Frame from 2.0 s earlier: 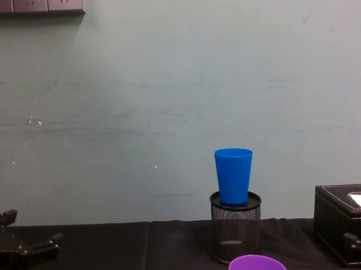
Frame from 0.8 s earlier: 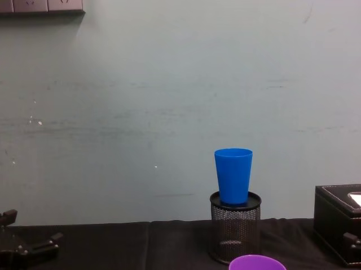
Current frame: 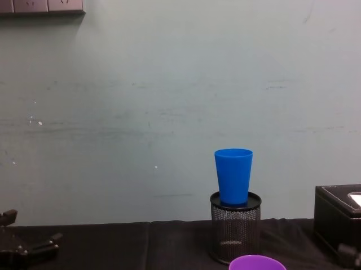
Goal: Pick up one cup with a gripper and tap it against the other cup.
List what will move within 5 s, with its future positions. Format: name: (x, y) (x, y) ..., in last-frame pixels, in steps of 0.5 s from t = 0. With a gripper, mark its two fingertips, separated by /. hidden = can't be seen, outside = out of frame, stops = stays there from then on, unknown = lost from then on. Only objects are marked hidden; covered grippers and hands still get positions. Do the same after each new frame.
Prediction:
purple plastic cup: (257, 265) (257, 265) (257, 265) (257, 265) (257, 265) (258, 264) (260, 253) (259, 228) (258, 203) (258, 194) (258, 195)
robot's right gripper: (341, 252)/outside outside outside outside/(273, 266) outside/(262, 262) outside/(258, 264) (238, 255)/(263, 235) (236, 196)/(261, 182) (233, 176)/(257, 163) stops

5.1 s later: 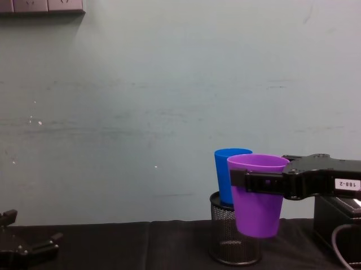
purple plastic cup: (258, 195) (258, 195) (258, 195) (258, 195) (257, 196) (256, 197) (254, 205) (251, 198) (247, 188) (245, 180) (243, 172)
robot's right gripper: (233, 177)/(257, 164) (232, 177)/(257, 164) (233, 177)/(257, 164) (233, 177)/(257, 164) (233, 177)/(257, 164) (233, 177)/(257, 164) (230, 191)/(255, 179) (228, 181)/(253, 172) (227, 174)/(252, 165) (224, 165)/(248, 157) (224, 159)/(248, 152)

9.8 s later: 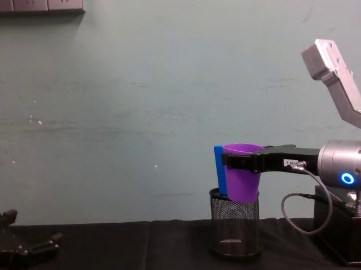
purple plastic cup: (243, 172) (243, 172) (243, 172) (243, 172) (243, 172) (243, 172) (243, 168) (239, 161) (243, 172) (251, 202) (259, 242)
robot's right gripper: (224, 159)/(248, 152) (224, 159)/(248, 152) (224, 159)/(248, 152) (224, 159)/(248, 152) (224, 159)/(248, 152) (224, 159)/(248, 152) (225, 156)/(249, 150) (219, 147)/(243, 140) (222, 153)/(246, 144) (228, 187)/(252, 173) (233, 234)/(258, 214)

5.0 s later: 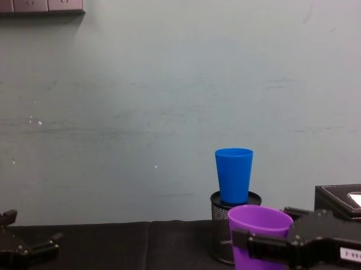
purple plastic cup: (259, 244) (263, 254) (262, 257) (261, 260) (261, 262) (260, 262) (260, 262) (260, 263) stops
robot's right gripper: (234, 236)/(258, 216) (238, 256)/(263, 234) (238, 265)/(263, 242) outside/(261, 256) outside/(262, 257) outside/(261, 258) outside/(261, 258) outside/(265, 255) outside/(267, 254) (232, 260)/(268, 233) (269, 207)/(311, 189)

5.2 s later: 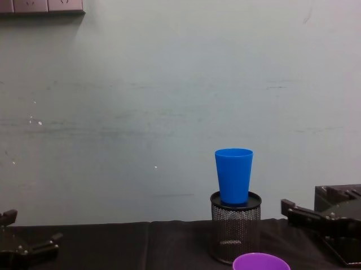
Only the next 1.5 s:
robot's right gripper: (283, 207)/(327, 192) (287, 219)/(330, 206) stops

